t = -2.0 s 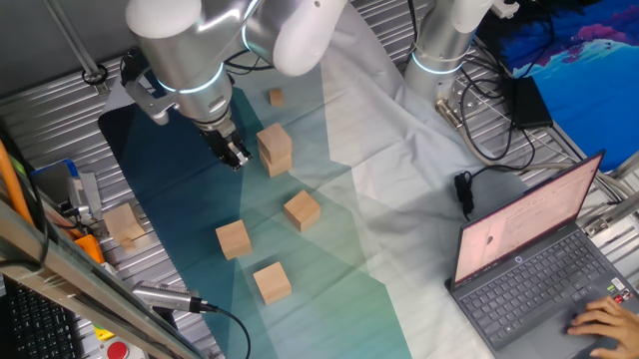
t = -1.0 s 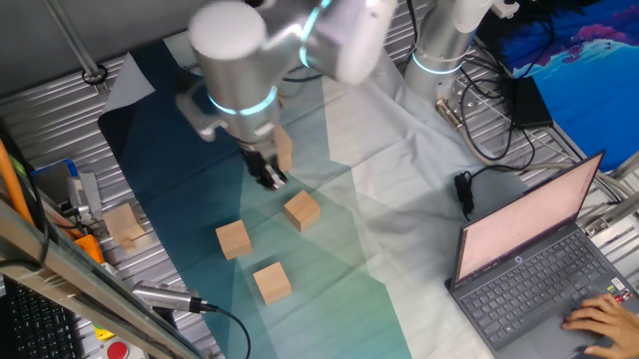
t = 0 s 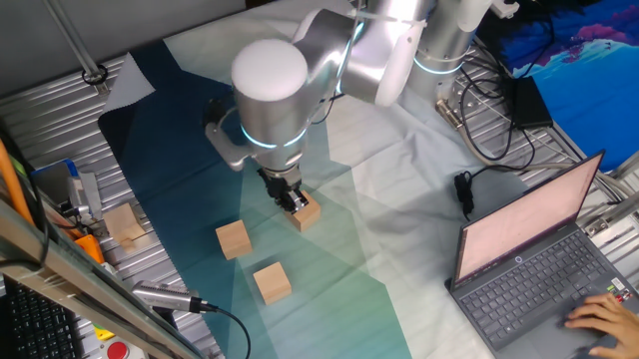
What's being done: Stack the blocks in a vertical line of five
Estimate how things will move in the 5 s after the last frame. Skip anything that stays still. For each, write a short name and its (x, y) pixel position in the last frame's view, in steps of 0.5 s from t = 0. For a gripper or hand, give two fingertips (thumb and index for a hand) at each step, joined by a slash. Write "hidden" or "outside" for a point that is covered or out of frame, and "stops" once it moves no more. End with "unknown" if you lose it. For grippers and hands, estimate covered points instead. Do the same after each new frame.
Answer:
human hand: (589, 351)/(565, 324) (597, 356)/(576, 332) (614, 357)/(604, 345) outside outside (585, 357)/(568, 337) (577, 357)/(549, 336) stops
gripper: (285, 205)/(285, 205) (286, 204)/(286, 204) (291, 209)/(281, 199) (297, 213)/(281, 199) (309, 213)/(285, 189) (314, 213)/(290, 190) (314, 215)/(290, 192) (314, 215)/(290, 193) (313, 218)/(289, 196) (310, 220)/(291, 200) (307, 216)/(292, 200)

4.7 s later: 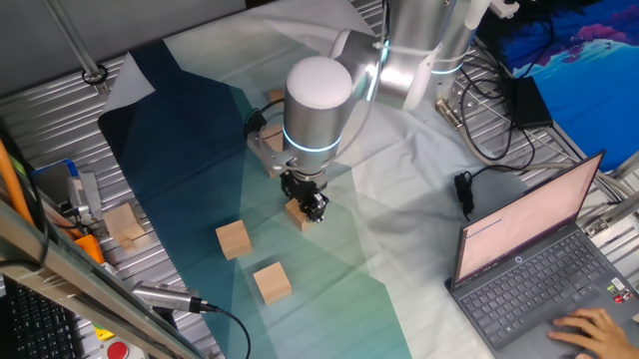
wooden cube: (303, 210) (295, 200) (291, 185) (289, 176) (288, 177) (288, 177) (288, 177) (286, 153) (278, 139) (272, 131) (267, 130)
gripper: (309, 217)/(294, 201) (305, 210)/(289, 194) (293, 185)/(276, 169) (292, 180)/(275, 163) (294, 179)/(276, 164) (293, 180)/(276, 163) (292, 179)/(277, 160) (288, 155)/(274, 137) (281, 144)/(267, 127) (277, 135)/(263, 118) (270, 135)/(258, 117)

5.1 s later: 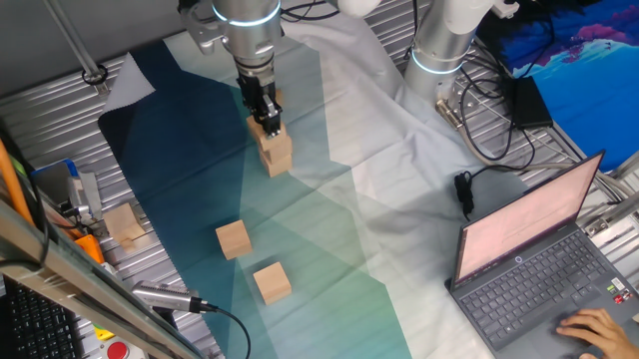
human hand: (580, 356)/(556, 330) (580, 356)/(556, 330) (580, 356)/(556, 330) (580, 356)/(557, 330) (580, 356)/(557, 331) (580, 356)/(556, 333) (580, 357)/(553, 336) (581, 357)/(554, 336) (581, 357)/(554, 336) (581, 357)/(554, 336) (584, 355)/(567, 338)

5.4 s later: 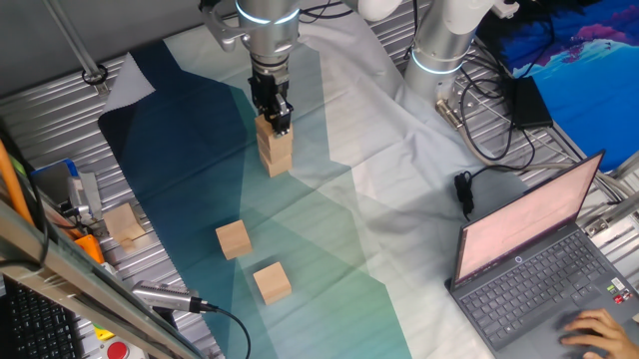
gripper: (278, 134)/(265, 118) (278, 134)/(265, 117) (278, 134)/(265, 117) (275, 134)/(263, 117) (278, 136)/(259, 113) (276, 134)/(256, 111) (256, 144)/(235, 120) (230, 176)/(208, 151) (226, 207)/(202, 181) (223, 216)/(198, 192) (222, 217)/(198, 192)

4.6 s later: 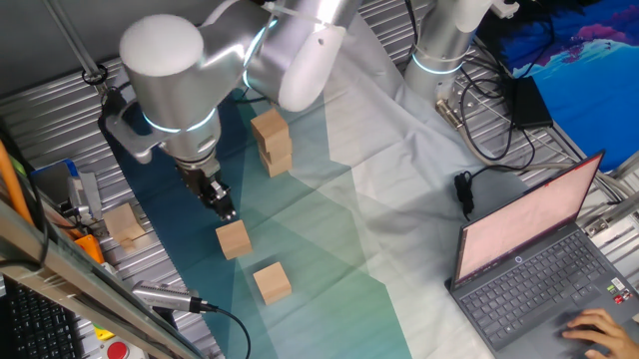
gripper: (224, 215)/(199, 190) (222, 216)/(200, 191) (220, 218)/(200, 191) (221, 217)/(200, 191) (222, 216)/(201, 191) (219, 214)/(203, 195) (223, 215)/(209, 195) (235, 226)/(223, 207) (235, 239)/(223, 218) (236, 247)/(223, 219) (239, 249)/(225, 222)

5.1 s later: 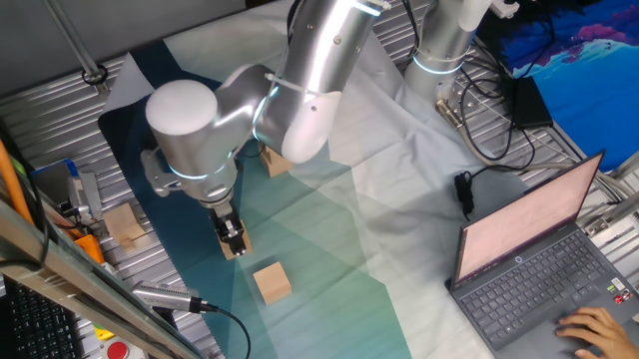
wooden cube: (234, 239) (234, 239) (234, 222) (234, 204) (237, 187) (247, 174) (247, 173) (248, 173) (248, 175) (250, 149) (257, 136)
gripper: (239, 249)/(225, 222) (237, 249)/(226, 226) (237, 246)/(226, 225) (235, 222)/(224, 202) (240, 192)/(226, 173) (253, 178)/(238, 159) (252, 179)/(237, 161) (254, 178)/(237, 160) (253, 179)/(237, 161) (258, 150)/(241, 133) (263, 138)/(246, 122)

